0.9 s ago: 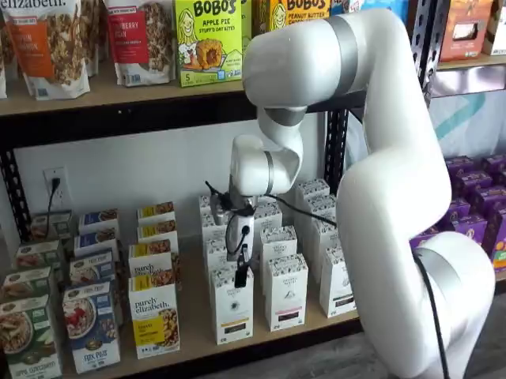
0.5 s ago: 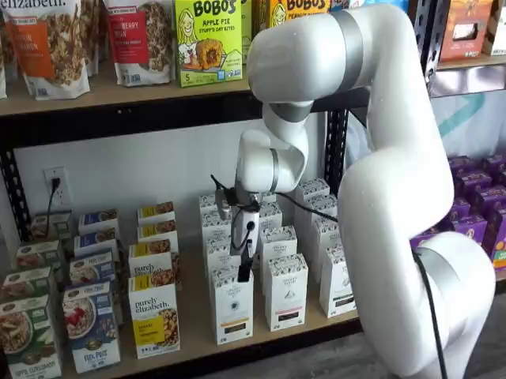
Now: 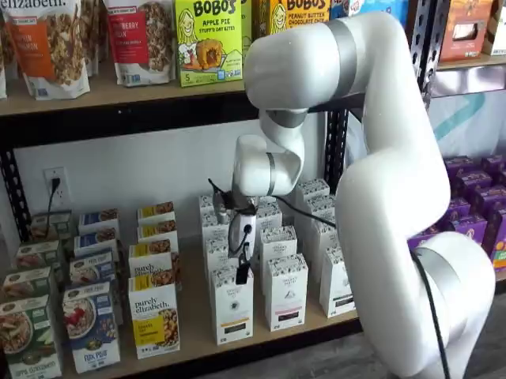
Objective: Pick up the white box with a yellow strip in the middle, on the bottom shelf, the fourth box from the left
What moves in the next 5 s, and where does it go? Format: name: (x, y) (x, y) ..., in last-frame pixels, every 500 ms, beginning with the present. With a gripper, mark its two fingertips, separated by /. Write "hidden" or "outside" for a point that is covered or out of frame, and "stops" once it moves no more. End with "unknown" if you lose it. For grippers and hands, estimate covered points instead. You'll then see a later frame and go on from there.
gripper: (241, 280)/(234, 257) (239, 280)/(231, 257) (238, 280)/(231, 258) (237, 281)/(230, 259) (237, 286)/(231, 264) (237, 290)/(230, 268) (236, 294)/(229, 271) (236, 295)/(229, 273) (235, 295)/(230, 276) stops

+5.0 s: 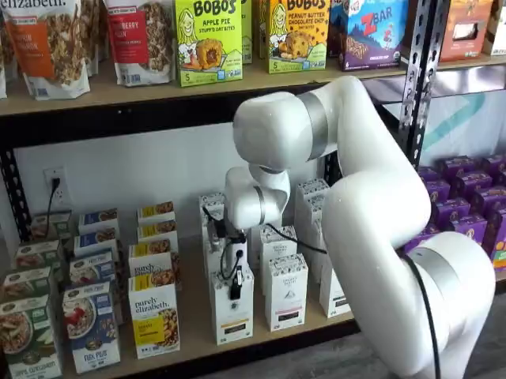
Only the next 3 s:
white box with yellow strip: (232, 305) (233, 305) (234, 308) (235, 310) (241, 309) (247, 309) (251, 308)
gripper: (234, 293)/(231, 280) (235, 292)/(231, 279) (236, 296)/(232, 282) (237, 297)/(233, 283) (241, 298)/(236, 283) (245, 295)/(240, 279) (258, 291)/(252, 275)

